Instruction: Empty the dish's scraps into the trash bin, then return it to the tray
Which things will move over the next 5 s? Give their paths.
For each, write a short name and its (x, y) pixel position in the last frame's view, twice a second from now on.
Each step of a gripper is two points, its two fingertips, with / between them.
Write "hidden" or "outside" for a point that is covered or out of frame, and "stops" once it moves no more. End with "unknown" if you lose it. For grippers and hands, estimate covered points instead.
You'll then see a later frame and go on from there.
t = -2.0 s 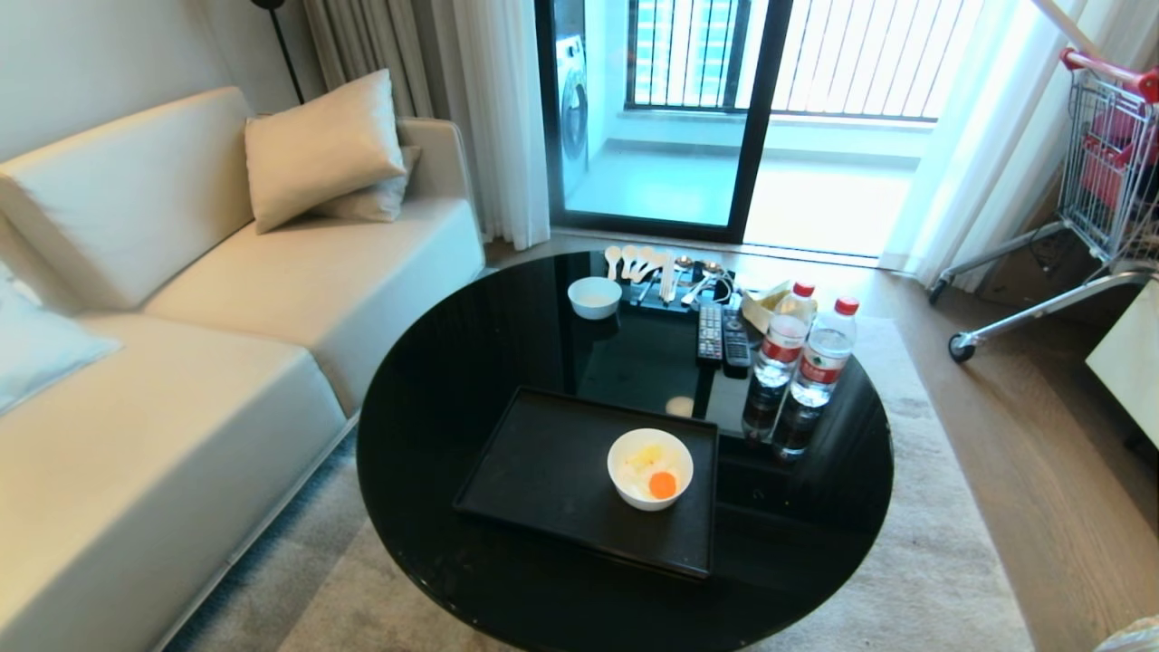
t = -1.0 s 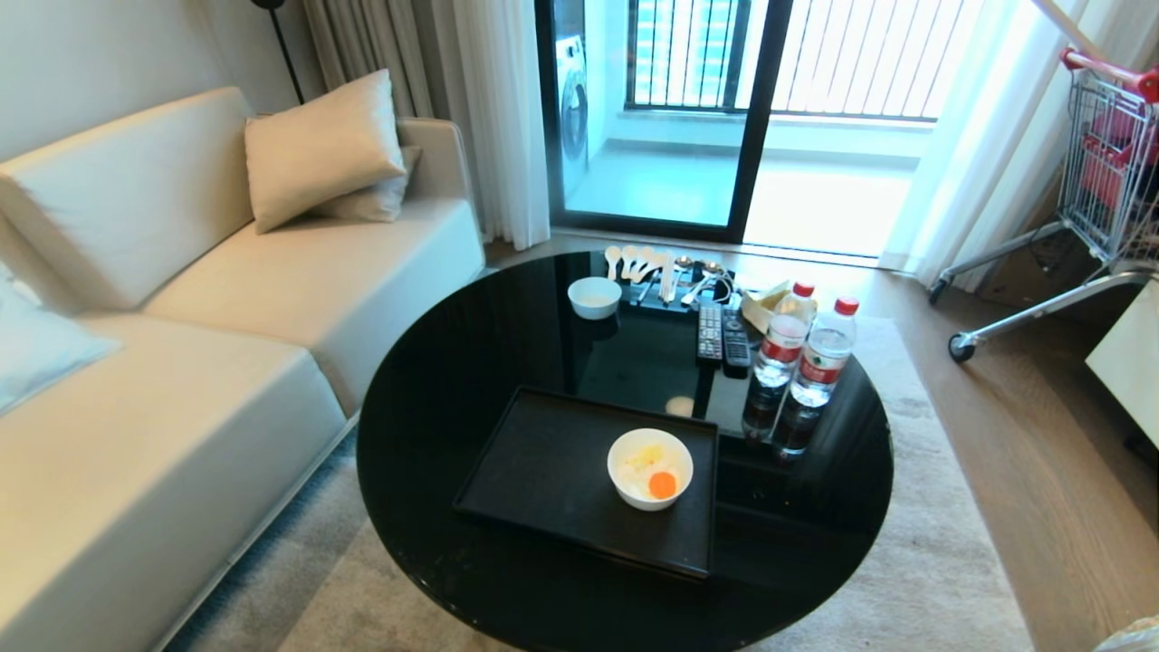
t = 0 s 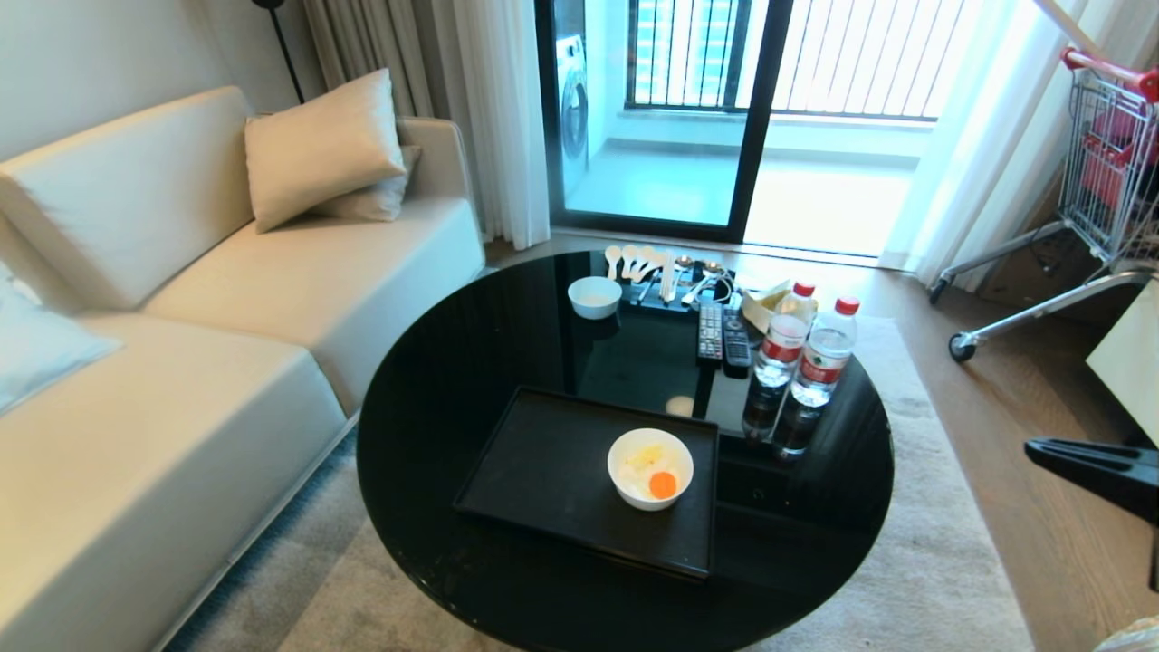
robot's right gripper: (1020, 446)/(1021, 445) (863, 414)/(865, 413) (771, 429)/(772, 429) (715, 449)/(723, 449) (677, 449)/(727, 450) (671, 455)/(735, 455) (662, 458)/(729, 458) (663, 467)/(730, 465) (669, 458)/(711, 458) (689, 468)/(690, 468) (688, 471)/(689, 471)

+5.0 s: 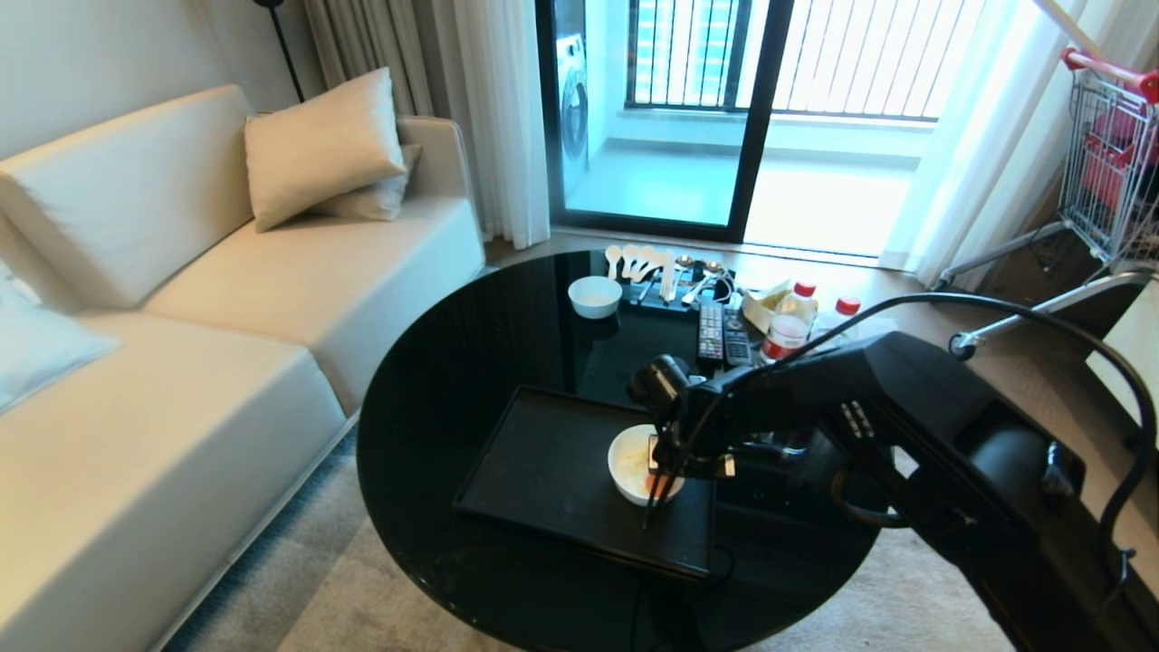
white bowl: (648, 465) (662, 465) (683, 429) (782, 448) (882, 467) (966, 519) (1049, 570) (1078, 589) (1079, 590) (1080, 596) (1081, 604)
carrot and cabbage scraps: (650, 471) (664, 469) (685, 433) (783, 455) (882, 476) (963, 529) (1043, 582) (1071, 601) (1072, 603) (1074, 609) (1074, 618)
robot's right gripper: (688, 471)/(689, 471) (704, 467)/(706, 467) (725, 435)/(727, 436) (793, 427)/(795, 428) (939, 490)/(942, 491) (1120, 613)/(1123, 615) (1155, 637)/(1157, 640) (1152, 635)/(1155, 637) (1153, 636)/(1156, 638) (1154, 642)/(1157, 644) (1157, 650)/outside

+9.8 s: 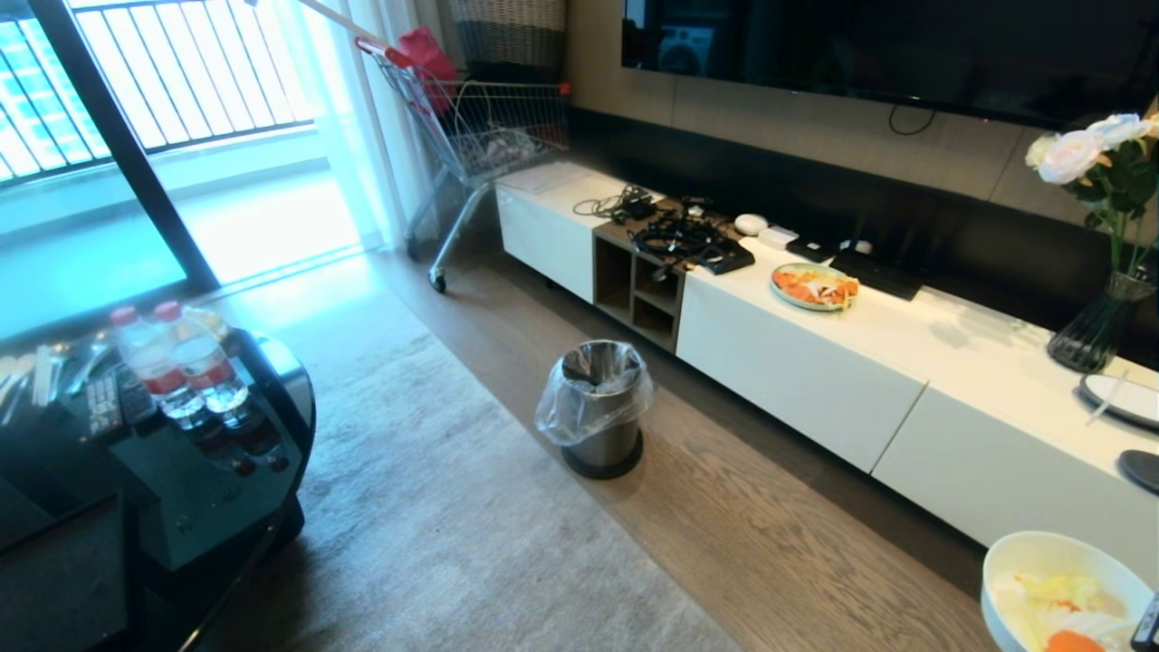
white bowl: (1070, 609) (1075, 617) (1077, 620) (1078, 623) (1079, 626) (1079, 628) (1079, 628) (1076, 628) (1073, 623) (1059, 590) (1022, 516)
carrot and cabbage scraps: (1065, 625) (1068, 632) (1070, 635) (1071, 638) (1072, 641) (1072, 643) (1071, 643) (1068, 643) (1064, 637) (1051, 602) (1016, 525)
robot's right gripper: outside outside outside outside outside outside outside outside outside (1132, 644)/(1135, 646) (1084, 539)/(1086, 541)

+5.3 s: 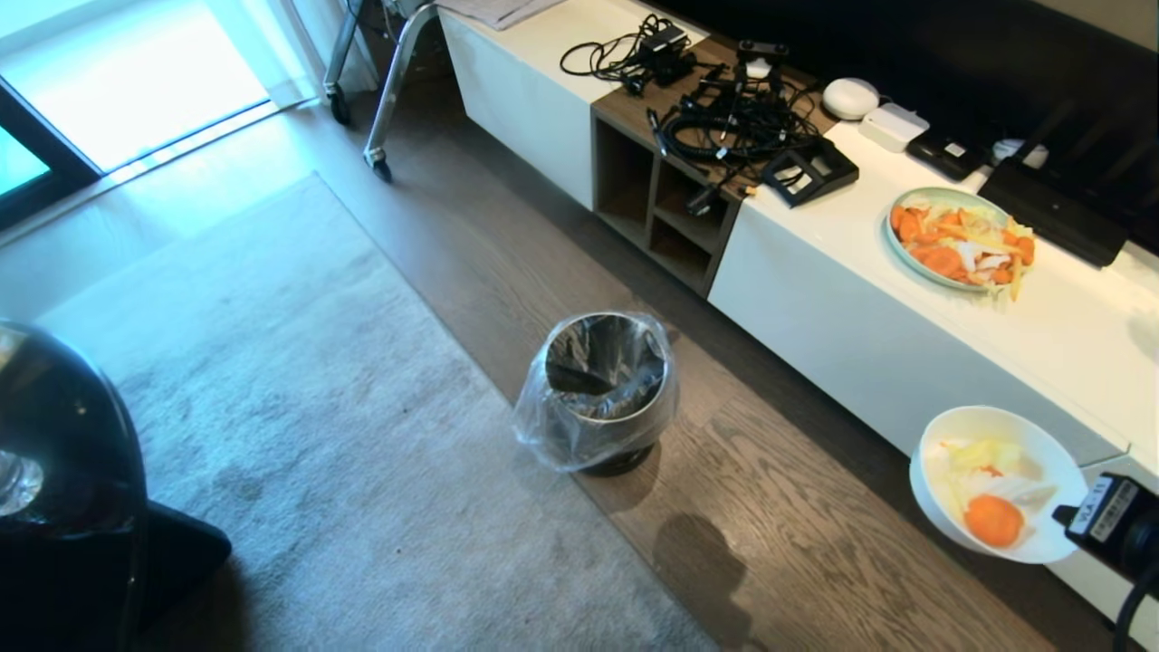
white bowl: (1000, 484) (964, 465) (958, 460) (955, 452) (909, 362) (794, 296) (711, 273) (674, 258) (649, 237) (627, 211) (622, 198)
carrot and cabbage scraps: (992, 493) (958, 471) (953, 466) (949, 454) (904, 365) (791, 299) (711, 273) (676, 254) (653, 231) (629, 207) (623, 219)
robot's right gripper: (1055, 515)/(1058, 517) (1017, 490)/(1019, 491) (1012, 485)/(1014, 486) (1011, 475)/(1013, 476) (970, 384)/(972, 385) (845, 295)/(847, 295) (750, 268)/(753, 268) (715, 235)/(717, 235) (695, 209)/(696, 208) (669, 180)/(671, 179) (656, 162)/(658, 161)

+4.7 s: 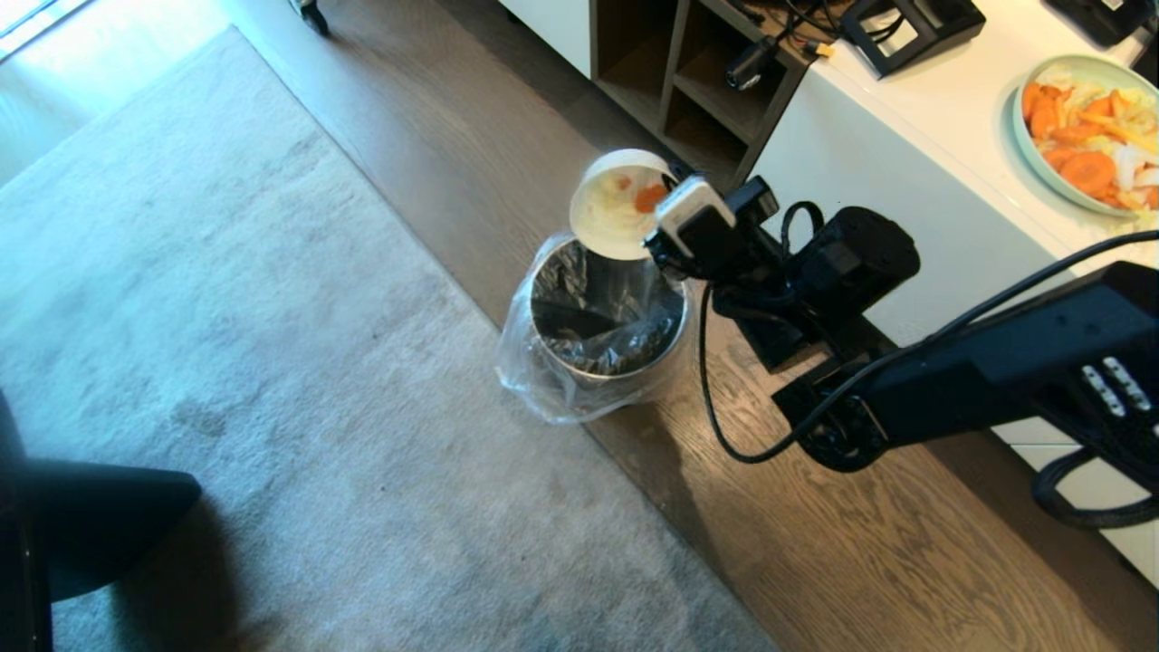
white bowl: (627, 205) (620, 195) (612, 181) (610, 117) (608, 60) (586, 28) (587, 9) (592, 2) (595, 0) (613, 0) (659, 20)
carrot and cabbage scraps: (628, 203) (620, 227) (615, 228) (615, 182) (611, 143) (595, 123) (596, 103) (607, 200) (615, 298) (616, 317) (616, 317)
robot's right gripper: (667, 172)/(669, 171) (651, 158)/(653, 156) (640, 159)/(641, 157) (649, 65)/(651, 63) (652, 15)/(654, 12) outside outside outside outside outside outside

